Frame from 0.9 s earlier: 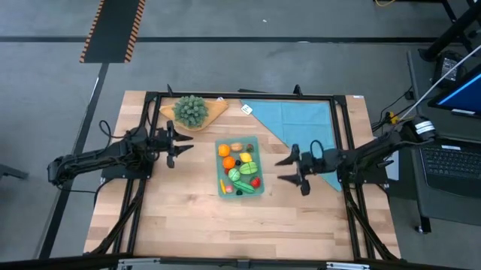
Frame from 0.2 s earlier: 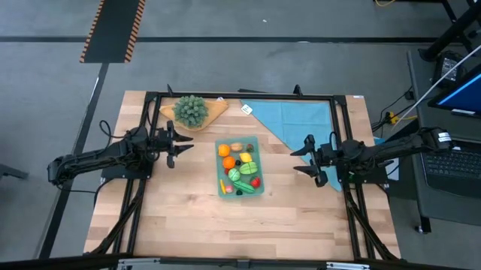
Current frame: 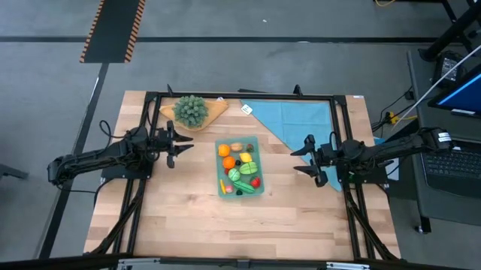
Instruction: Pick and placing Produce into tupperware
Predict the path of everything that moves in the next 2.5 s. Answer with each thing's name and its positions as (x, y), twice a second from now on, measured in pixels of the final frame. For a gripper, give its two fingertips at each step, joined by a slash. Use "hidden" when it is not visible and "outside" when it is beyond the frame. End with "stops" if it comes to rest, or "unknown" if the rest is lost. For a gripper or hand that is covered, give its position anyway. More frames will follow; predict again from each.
robot's right gripper: (294, 167)/(291, 155) (299, 166)/(296, 153) (306, 163)/(304, 150) stops

